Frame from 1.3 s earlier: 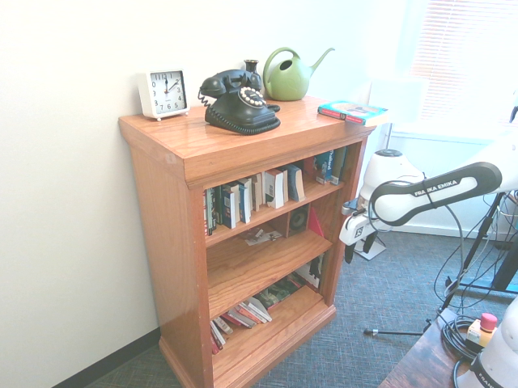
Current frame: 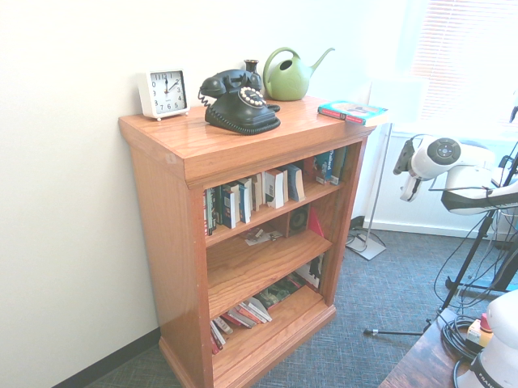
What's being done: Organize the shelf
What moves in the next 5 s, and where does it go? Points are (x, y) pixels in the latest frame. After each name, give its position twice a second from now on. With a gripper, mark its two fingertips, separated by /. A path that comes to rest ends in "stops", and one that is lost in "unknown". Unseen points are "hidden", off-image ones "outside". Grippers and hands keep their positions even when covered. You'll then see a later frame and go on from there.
teal and red paperback book: (352, 113) (352, 113) (352, 113) (352, 113) (352, 113) (352, 113) (361, 111) (372, 110) (383, 108) (392, 137) (395, 164)
robot gripper: (400, 183)/(409, 162) (390, 161)/(395, 139) (380, 139)/(382, 116) (365, 133)/(367, 110) (360, 129)/(362, 111) (361, 123)/(362, 115) (370, 120)/(372, 114) (382, 118)/(384, 112) (393, 116)/(397, 110) (403, 144)/(407, 139) (407, 171)/(411, 166)

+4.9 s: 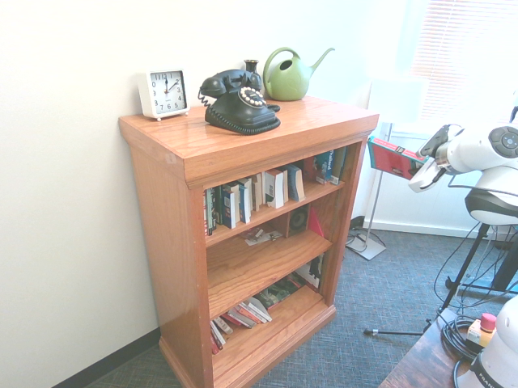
teal and red paperback book: (399, 160) (379, 180) (364, 191) (351, 194) (331, 190) (322, 188) (315, 185) (310, 183) (304, 180) stops
robot gripper: (411, 167)/(415, 162) (390, 185)/(395, 180) (376, 196)/(381, 192) (361, 198)/(366, 194) (339, 192)/(345, 189) (329, 191)/(335, 187) (321, 186)/(327, 183) (314, 184)/(320, 181) (306, 181)/(312, 179) (302, 182)/(311, 178) (299, 184)/(315, 177)

